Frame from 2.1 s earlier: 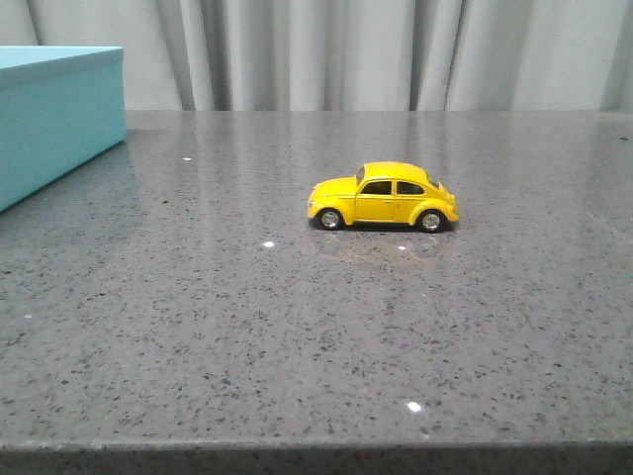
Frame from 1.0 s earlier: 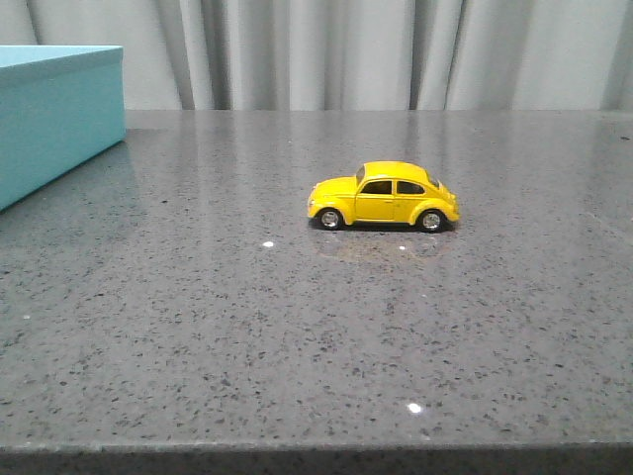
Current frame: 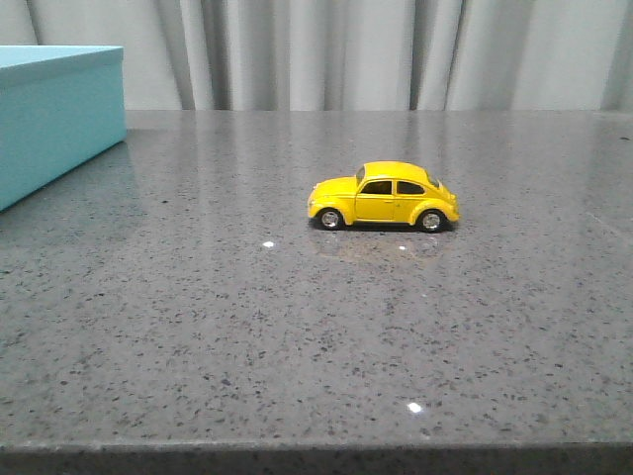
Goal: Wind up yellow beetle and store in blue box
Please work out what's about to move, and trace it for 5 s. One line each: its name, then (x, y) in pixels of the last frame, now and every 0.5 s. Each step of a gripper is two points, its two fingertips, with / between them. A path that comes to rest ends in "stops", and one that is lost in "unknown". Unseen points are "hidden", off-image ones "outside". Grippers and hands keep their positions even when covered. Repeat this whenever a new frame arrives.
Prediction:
yellow toy beetle car: (383, 197) (383, 197) (383, 197) (383, 197) (383, 197) (383, 197) (383, 197) (383, 197) (383, 197) (380, 197) (405, 197)
robot's right gripper: outside outside outside outside outside outside (395, 61)/(469, 84) (337, 123)/(407, 137) (349, 130)/(420, 142) (345, 158)/(415, 168) (362, 160)/(433, 167)

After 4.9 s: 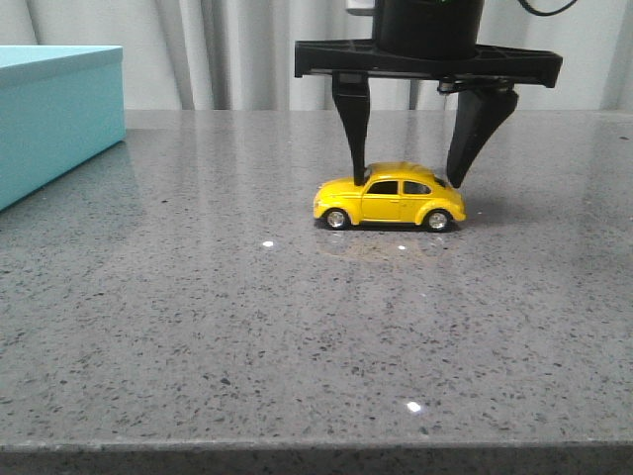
yellow toy beetle car: (390, 197) (450, 198) (495, 198) (324, 194) (105, 189) (83, 188) (83, 188) (83, 187) (84, 179) (85, 171) (80, 73)
robot's left gripper: outside outside outside outside outside outside outside (65, 45)/(55, 79) (83, 118)/(68, 153) (88, 147)/(76, 175) (101, 51)/(99, 74)
robot's right gripper: (353, 159)/(424, 167) (412, 160)/(484, 166) (471, 138)/(547, 142) outside outside outside outside outside stops

